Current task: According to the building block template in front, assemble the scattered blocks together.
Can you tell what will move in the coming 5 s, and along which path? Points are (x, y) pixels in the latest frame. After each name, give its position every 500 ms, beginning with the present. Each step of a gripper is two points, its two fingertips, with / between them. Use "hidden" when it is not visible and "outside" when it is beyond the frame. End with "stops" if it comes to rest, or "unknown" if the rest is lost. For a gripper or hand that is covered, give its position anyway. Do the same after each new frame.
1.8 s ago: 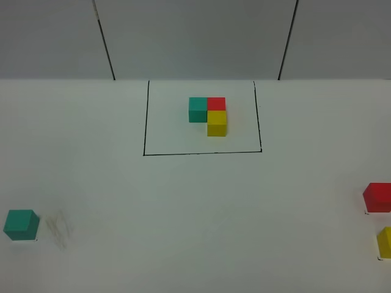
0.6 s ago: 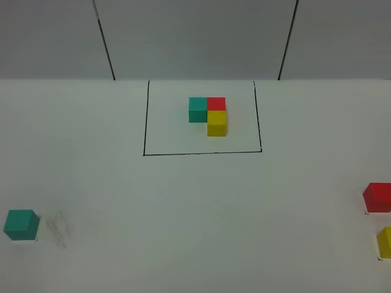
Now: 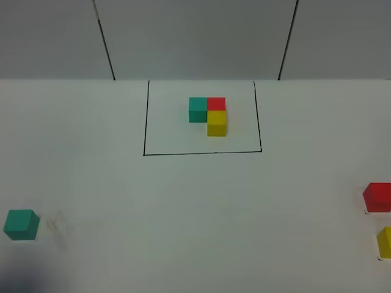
left gripper: outside (0, 198)/(0, 198) (12, 214)/(0, 214) (21, 211)/(0, 211) (35, 226)/(0, 226) (47, 231)/(3, 231) (84, 221)/(74, 210) (142, 204)/(151, 186) (198, 200)/(206, 182) (204, 218)/(211, 200) (191, 195)/(193, 180)

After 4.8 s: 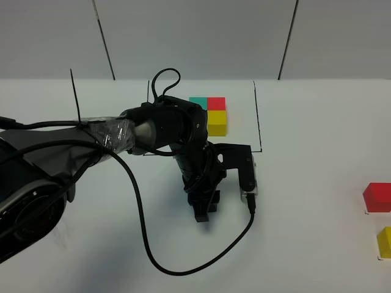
left gripper: (203, 219)/(211, 200) (178, 169)/(173, 159) (153, 119)/(136, 117) outside outside outside outside outside outside outside outside

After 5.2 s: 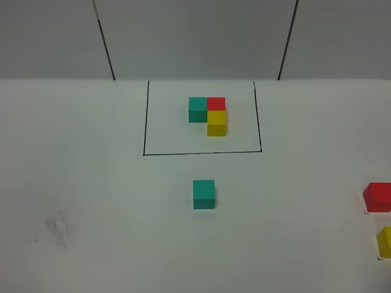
red cube: (379, 197) (379, 197) (379, 197) (379, 197) (379, 197) (379, 197) (379, 198) (363, 184) (329, 163) (271, 173) (244, 181)
right gripper: outside (374, 154)/(390, 150) (366, 177)/(390, 174) (361, 189)/(390, 186) (357, 195)/(390, 192) (355, 200)/(390, 197) (361, 203)/(390, 199) (354, 191)/(372, 181) (326, 175)/(335, 156) (269, 188)/(274, 167) (243, 196)/(245, 174)

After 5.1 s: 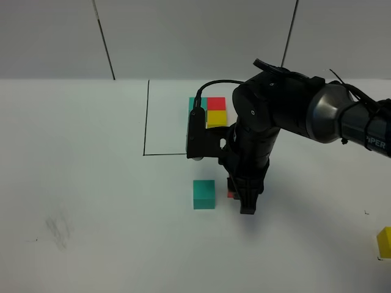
red cube: (240, 183) (235, 182) (230, 182) (229, 186) (227, 184) (225, 192) stops
right gripper: (239, 197)/(240, 175) (235, 197)/(235, 175) (230, 196)/(230, 174) (230, 200)/(229, 178) (227, 198)/(227, 176) (226, 205)/(225, 183) (226, 207)/(225, 185) (226, 206)/(225, 184) (226, 206)/(225, 184) (232, 205)/(236, 175) (288, 199)/(325, 179)

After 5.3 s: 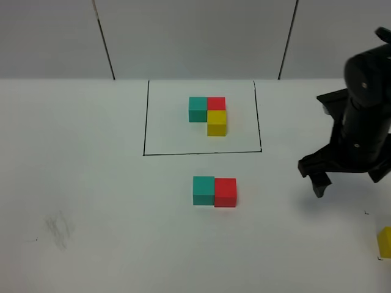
yellow cube: (390, 242) (390, 242) (390, 242) (390, 242) (390, 242) (388, 230) (340, 239) (283, 237) (234, 230) (224, 225) (221, 220)
right gripper: (320, 196)/(376, 181) (344, 214)/(383, 206) (368, 233)/(390, 231) (374, 239)/(390, 237) (380, 246)/(390, 244) (376, 231)/(390, 230) (326, 239)/(353, 242) (267, 239)/(299, 241) (218, 233)/(250, 234) (210, 229)/(240, 229) (206, 223)/(236, 223)

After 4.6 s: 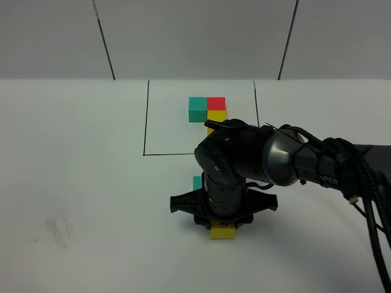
yellow cube: (222, 223) (220, 218) (221, 213) (223, 211) (225, 213) (224, 209) (224, 208) stops
right gripper: (208, 227)/(238, 227) (205, 222)/(235, 222) (207, 217)/(236, 217) (209, 215)/(238, 216) (211, 218)/(239, 218) (210, 214)/(238, 215) (210, 213)/(238, 214) stops

